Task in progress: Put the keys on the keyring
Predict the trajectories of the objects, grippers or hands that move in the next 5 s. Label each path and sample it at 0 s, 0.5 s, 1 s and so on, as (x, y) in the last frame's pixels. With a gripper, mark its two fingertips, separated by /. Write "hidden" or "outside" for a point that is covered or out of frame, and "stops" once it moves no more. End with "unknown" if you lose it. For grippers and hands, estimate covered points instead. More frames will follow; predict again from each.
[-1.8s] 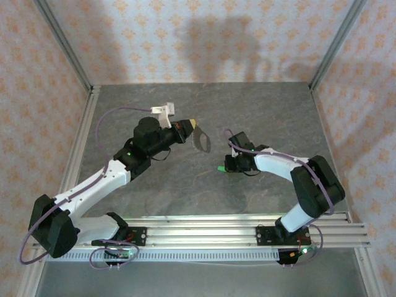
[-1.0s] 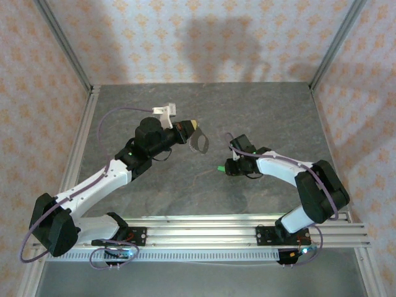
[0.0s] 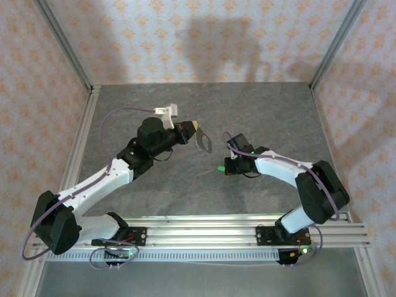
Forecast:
key with green tag: (226, 170) (226, 170) (226, 170) hidden hidden (229, 169) hidden hidden hidden (235, 174) (235, 174)
robot's right gripper: (229, 168)/(229, 168) (230, 161)/(238, 162) (226, 164)/(233, 165) (230, 166)/(230, 166) (229, 162)/(239, 164) (231, 166)/(239, 170) (232, 170)/(235, 171) (233, 169)/(233, 169) (228, 168)/(228, 168) (227, 163)/(237, 163) (229, 169)/(237, 169)

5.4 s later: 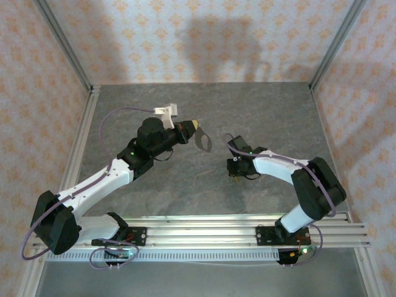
flat metal keyring holder: (202, 139) (201, 140) (202, 139) (203, 140) (207, 143) (210, 145) (211, 147) stops
key with green tag: (235, 174) (235, 174) (234, 174) (233, 169) (231, 153) (229, 140) (233, 147) (239, 158) (243, 174) (243, 178) (243, 178)
robot's left gripper: (196, 122)/(196, 122) (196, 122)/(196, 122) (196, 122)/(196, 122) (196, 122)/(196, 122) (201, 122)/(201, 122) (209, 128)/(209, 128) (211, 131)/(211, 131) (206, 129)/(206, 129) stops
robot's right gripper: (232, 170)/(235, 170) (233, 172)/(235, 172) (233, 172)/(234, 172) (235, 163)/(235, 163) (232, 144)/(232, 144) (231, 136)/(231, 136) (231, 138)/(231, 138) (243, 159)/(243, 159) (242, 169)/(242, 169) (239, 171)/(241, 171) (241, 166)/(244, 167)

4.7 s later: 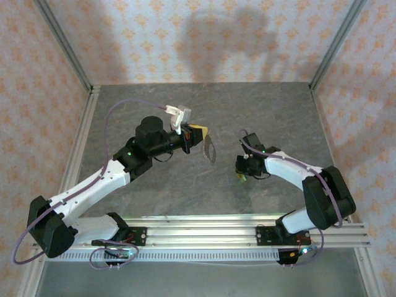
flat metal keyring holder: (209, 148) (209, 148) (209, 148) (210, 147) (209, 147) (208, 148) (212, 152) (215, 156) (216, 152) (220, 149) (220, 148)
key with green tag: (243, 178) (243, 178) (243, 178) (243, 178) (240, 172) (235, 161) (235, 149) (235, 137) (235, 134) (231, 135) (226, 136)
robot's left gripper: (206, 129)/(206, 129) (206, 130)/(206, 130) (206, 130)/(206, 130) (206, 130)/(206, 130) (206, 129)/(206, 129) (206, 129)/(206, 129) (206, 131)/(206, 131) (212, 136)/(212, 136) (217, 135)/(217, 135) (218, 130)/(218, 130) (220, 129)/(220, 129)
robot's right gripper: (239, 169)/(242, 169) (241, 166)/(245, 167) (240, 168)/(244, 169) (240, 169)/(243, 170) (242, 170)/(242, 170) (240, 159)/(240, 159) (241, 142)/(241, 142) (242, 130)/(242, 130) (239, 128)/(239, 128) (236, 130)/(236, 130) (229, 132)/(229, 132)

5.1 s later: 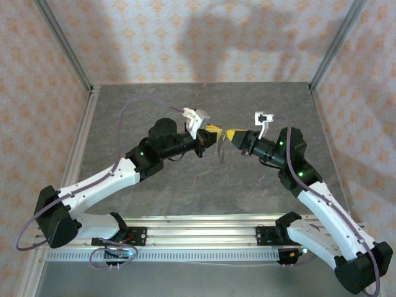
flat metal keyring holder: (220, 148) (221, 149) (223, 150) (224, 150) (224, 150) (216, 155) (209, 158) (207, 158) (204, 159) stops
key with green tag: (225, 137) (225, 137) (227, 137) (226, 150) (225, 167) (226, 170) stops
robot's left gripper: (221, 130)/(221, 130) (222, 130)/(222, 130) (223, 131)/(223, 131) (223, 132)/(223, 132) (223, 131)/(223, 131) (215, 136)/(215, 136) (209, 140)/(209, 140) (205, 141)/(205, 141) (203, 141)/(203, 141) stops
robot's right gripper: (229, 132)/(229, 132) (229, 130)/(229, 130) (230, 127)/(230, 127) (230, 129)/(230, 129) (231, 130)/(231, 130) (241, 144)/(245, 145) (234, 167)/(242, 169) (230, 163)/(238, 166) (225, 164)/(233, 167) (230, 167)/(232, 167) (229, 166)/(232, 167)

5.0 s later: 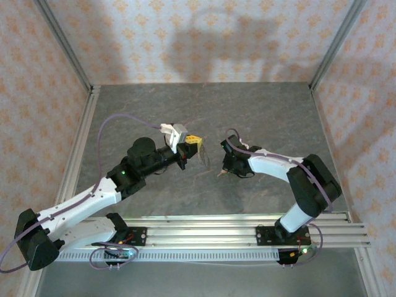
flat metal keyring holder: (204, 157) (203, 158) (204, 158) (204, 158) (204, 158) (204, 158) (204, 158) (205, 157) (212, 153) (216, 151) (218, 152)
key with green tag: (225, 171) (225, 171) (224, 171) (224, 171) (224, 170) (223, 170) hidden hidden (234, 140) (231, 143) (227, 139)
robot's left gripper: (201, 139)/(201, 139) (201, 139)/(201, 139) (201, 139)/(201, 139) (201, 139)/(201, 139) (201, 139)/(201, 139) (201, 139)/(201, 139) (201, 139)/(201, 139) (202, 138)/(202, 138) (211, 135)/(211, 135) (216, 132)/(216, 132) (218, 133)/(218, 133)
robot's right gripper: (229, 166)/(232, 167) (228, 169)/(233, 170) (226, 168)/(231, 170) (227, 171)/(230, 172) (228, 170)/(228, 170) (227, 170)/(229, 171) (227, 170)/(227, 170) (232, 155)/(232, 155) (240, 136)/(240, 136) (235, 137)/(235, 137) (230, 133)/(230, 133)

